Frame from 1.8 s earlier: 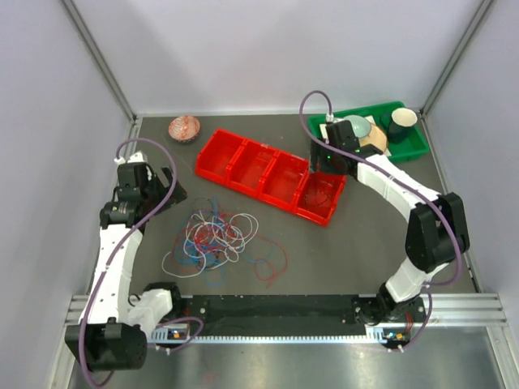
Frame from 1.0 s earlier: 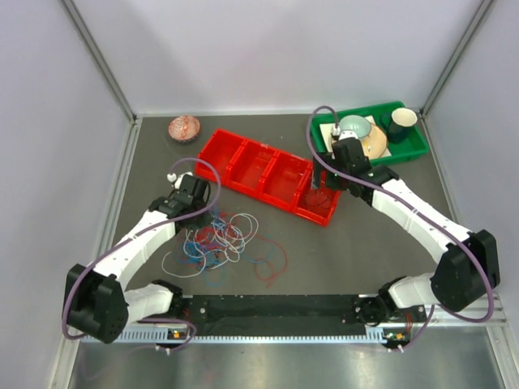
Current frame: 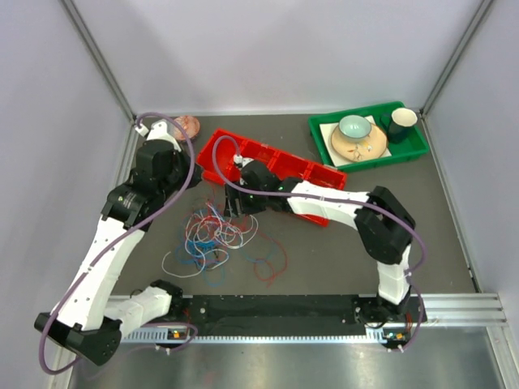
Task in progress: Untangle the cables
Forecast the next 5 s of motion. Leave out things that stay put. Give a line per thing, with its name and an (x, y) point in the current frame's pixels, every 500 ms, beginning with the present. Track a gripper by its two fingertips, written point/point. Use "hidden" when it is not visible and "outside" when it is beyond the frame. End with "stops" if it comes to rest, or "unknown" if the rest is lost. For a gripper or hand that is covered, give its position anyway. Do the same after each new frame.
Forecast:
red cable: (231, 238) (231, 237) (248, 243) (265, 248) (277, 251) (280, 252) (283, 251) (289, 247) (292, 246) (290, 248) (289, 250)
white cable: (213, 237) (213, 237) (229, 235) (246, 233) (257, 233) (260, 235) (262, 235) (265, 234) (267, 233) stops
blue cable: (210, 247) (210, 247) (224, 244) (238, 241) (248, 240) (251, 241) (256, 242) (263, 240) stops
robot's left gripper: (202, 169)/(202, 169) (195, 172)/(195, 172) (186, 193)/(186, 193) (185, 213)/(210, 202) (242, 198)/(265, 194) (282, 211)/(282, 211) (241, 221)/(241, 221) (211, 230)/(211, 230) (193, 225)/(195, 223) (215, 212)/(238, 205) (268, 217)/(285, 226)
robot's right gripper: (225, 215)/(242, 211) (230, 217)/(230, 217) (264, 185)/(264, 185) (290, 193)/(290, 193) (297, 206)/(298, 206) (312, 209)/(312, 209) (331, 175)/(331, 175) (340, 156)/(340, 156) (309, 162)/(309, 162) (301, 182)/(301, 182) (304, 190)/(304, 190)

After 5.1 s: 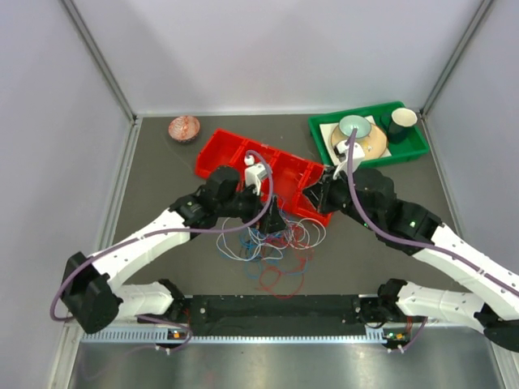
red cable: (289, 250) (289, 252) (285, 246) (266, 220) (235, 159) (205, 131) (178, 113) (172, 109) (161, 103) (166, 105) (166, 105)
robot's left gripper: (270, 217)/(288, 227) (277, 221)/(296, 234) (292, 225)/(292, 225) (267, 180)/(267, 180) (236, 140)/(236, 140) (202, 117)/(202, 117) (180, 100)/(180, 100) (171, 93)/(171, 93) (162, 89)/(162, 89) (168, 93)/(168, 93) (166, 94)/(166, 94)
robot's right gripper: (305, 189)/(305, 189) (309, 186)/(309, 186) (309, 186)/(309, 186) (324, 175)/(353, 176) (293, 223)/(318, 222) (274, 227)/(297, 225) (268, 235)/(284, 233) (272, 235)/(272, 235) (281, 238)/(286, 237) (270, 230)/(281, 226) (269, 227)/(269, 227)

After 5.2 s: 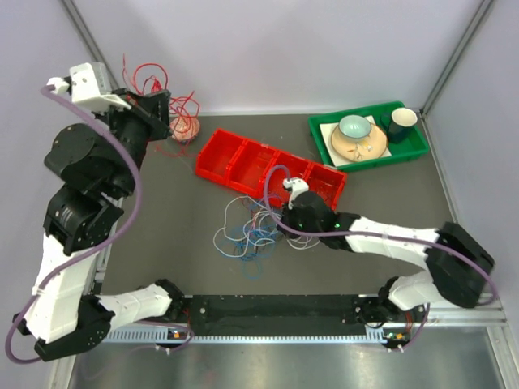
red cable: (165, 104) (190, 81) (165, 61) (151, 48) (178, 74) (196, 93) (190, 85) (196, 100) (203, 115) (211, 130) (220, 145)
white cable: (263, 229) (268, 233) (271, 233) (273, 234) stops
blue cable: (255, 240) (263, 240) (264, 240) (266, 240) (266, 242) stops
robot's left gripper: (169, 90)/(169, 90) (182, 59)/(182, 59) (144, 28)/(144, 28) (128, 12)/(128, 12) (208, 88)/(208, 88) (196, 74)/(196, 74) (186, 67)/(186, 67) (184, 74)/(184, 74) (194, 97)/(194, 97) (215, 112)/(215, 112) (225, 130)/(225, 130)
robot's right gripper: (278, 227)/(278, 227) (299, 249)/(299, 249) (307, 257)/(307, 257) (308, 256)/(308, 256) (306, 256)/(311, 255) (285, 228)/(306, 223) (235, 210)/(253, 201) (226, 191)/(226, 191) (222, 152)/(222, 152) (230, 143)/(230, 143) (238, 145)/(238, 145)

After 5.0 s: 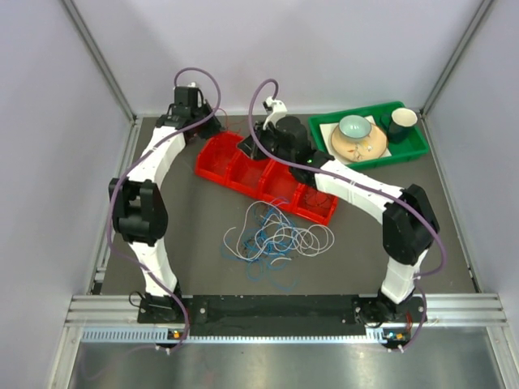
red cable: (221, 146) (223, 151) (226, 155) (226, 156) (226, 156) (225, 158) stops
robot's left gripper: (224, 130)/(224, 130) (225, 143)/(225, 143) (219, 149)/(234, 141) (207, 136)/(228, 124) (180, 144)/(200, 128) (174, 156)/(196, 140) (176, 160)/(198, 145) (180, 160)/(201, 145) (193, 146)/(213, 134) (200, 137)/(216, 126) (197, 149)/(212, 140)
robot's right gripper: (238, 145)/(238, 145) (241, 146)/(241, 146) (235, 133)/(235, 133) (235, 132)/(235, 132) (222, 124)/(222, 124) (218, 138)/(218, 138) (210, 135)/(226, 135) (212, 135)/(232, 135) (214, 138)/(235, 138) (215, 142)/(236, 142) (215, 143)/(235, 143)

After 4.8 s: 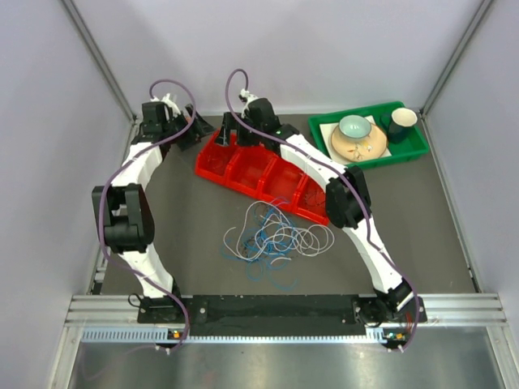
robot's left gripper: (200, 140)/(214, 130) (199, 152)/(212, 143) (208, 141)/(208, 141) (213, 142)/(213, 142) (228, 159)/(228, 159) (217, 152)/(230, 148) (222, 163)/(239, 158) (231, 184)/(243, 174) (238, 179)/(247, 172) stops
robot's right gripper: (215, 143)/(235, 142) (215, 143)/(235, 143) (217, 148)/(237, 147) (222, 142)/(244, 140) (255, 142)/(280, 138) (287, 158)/(313, 153) (293, 172)/(319, 168) (296, 171)/(322, 167) stops

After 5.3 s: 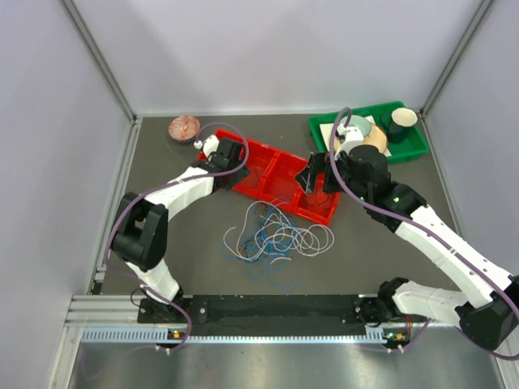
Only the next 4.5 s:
red cable: (229, 163) (229, 163) (229, 163) (229, 162) (223, 157) stops
robot's left gripper: (235, 181)/(245, 173) (235, 185)/(244, 177) (240, 183)/(240, 183) (238, 174)/(238, 174) (224, 133)/(224, 133) (204, 109)/(204, 109) (207, 129)/(207, 129) (212, 145)/(212, 145) (215, 152)/(217, 151) (206, 139)/(220, 132)

